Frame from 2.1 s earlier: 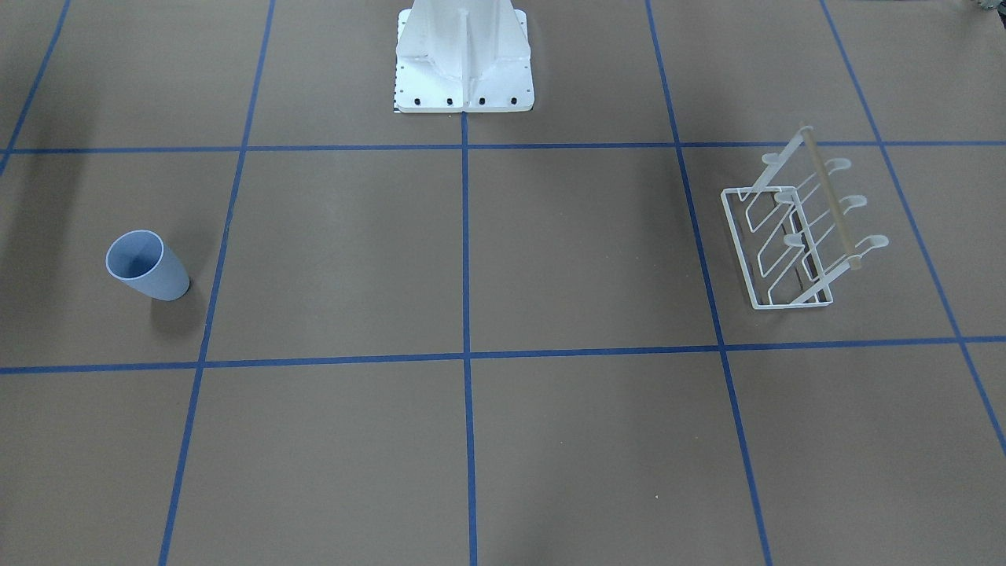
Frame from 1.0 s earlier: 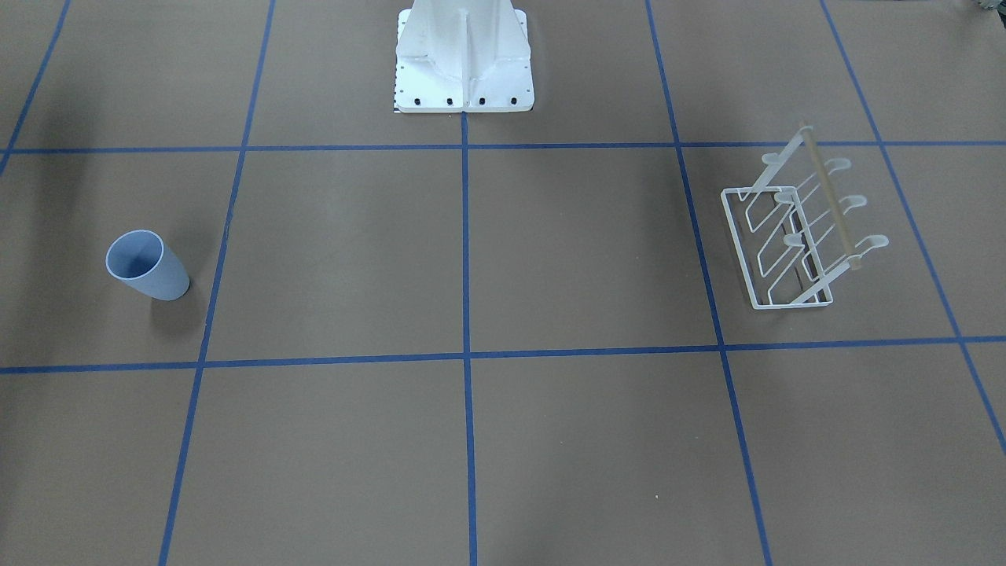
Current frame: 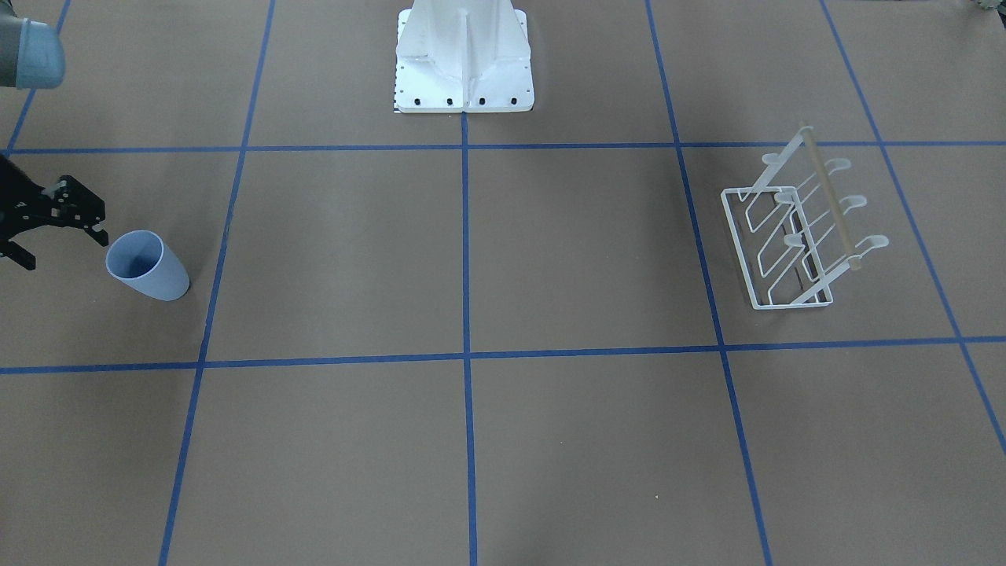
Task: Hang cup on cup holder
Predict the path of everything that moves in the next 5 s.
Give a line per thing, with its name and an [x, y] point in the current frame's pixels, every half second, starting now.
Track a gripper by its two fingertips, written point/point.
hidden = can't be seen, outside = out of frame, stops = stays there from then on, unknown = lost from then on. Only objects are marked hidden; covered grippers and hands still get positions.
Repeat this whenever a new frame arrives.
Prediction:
light blue cup: [148, 266] [151, 264] [155, 261] [171, 254] [190, 245] [210, 236] [269, 163] [329, 87] [384, 23] [414, 9] [438, 1]
robot's left gripper: outside outside outside outside outside [1004, 243]/[934, 209] [784, 221]/[734, 175] [606, 119]/[574, 61] [516, 49]/outside [494, 11]/outside [489, 5]/outside
robot's right gripper: [104, 245]/[36, 268] [133, 260]/[78, 280] [126, 268]/[114, 273] [114, 264]/[111, 265] [131, 270]/[128, 272] [175, 237]/[173, 239] [218, 162]/[217, 165] [282, 93]/[282, 96] [367, 39]/[367, 43] [396, 16]/[396, 20] [414, 4]/[414, 8]

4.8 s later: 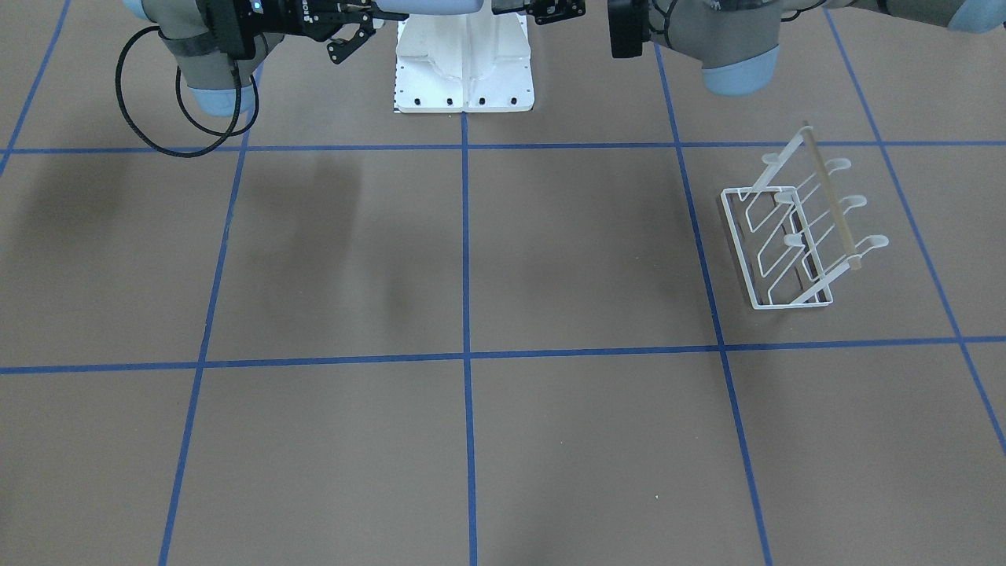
light blue cup: [429, 2] [446, 0] [451, 0] [458, 2] [470, 7] [482, 11] [534, 47] [604, 96] [684, 144] [771, 192] [805, 209]
robot's left gripper: [490, 6]/outside [488, 4]/outside outside outside outside [514, 9]/outside [576, 57]/[554, 13] [652, 98]/[620, 61] [737, 140]/[698, 109] [820, 181]/[768, 162] [880, 198]/[825, 187]
robot's right gripper: [405, 10]/[405, 13] [418, 3]/[418, 6] [420, 1]/[420, 5] outside/[420, 5] outside/[385, 31] [309, 21]/[306, 92] [209, 152]/[185, 198] [67, 222]/[27, 245] outside outside outside

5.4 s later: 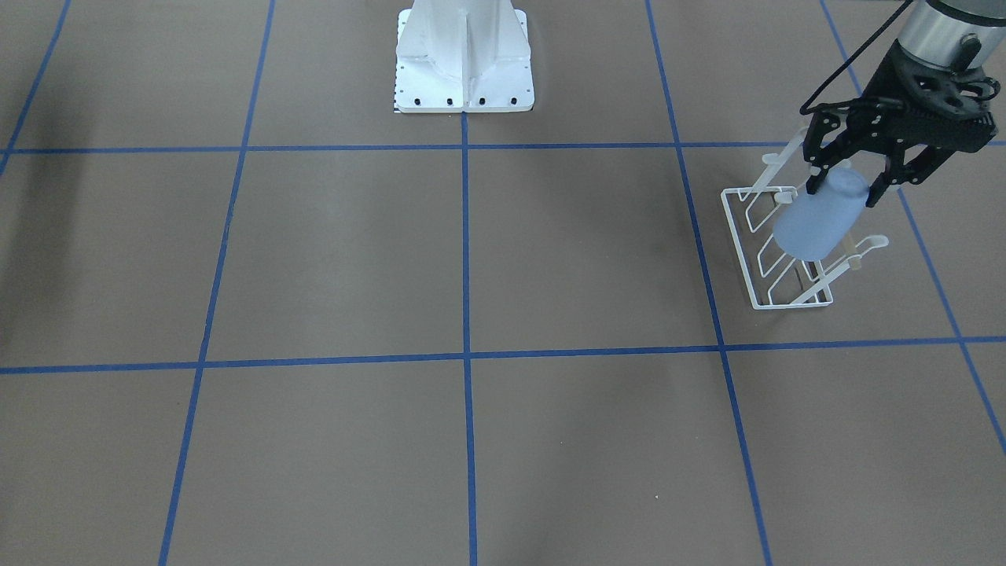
light blue cup: [820, 215] [811, 224] [802, 233] [794, 243] [788, 254] [782, 263] stops
robot's left gripper: [863, 203]/[811, 191] [851, 210]/[802, 199] [842, 220]/[795, 209] [830, 241]/[784, 231] [819, 251]/[775, 241] [814, 257]/[769, 246] [830, 259]/[767, 243] [940, 262]/[867, 242] outside outside outside

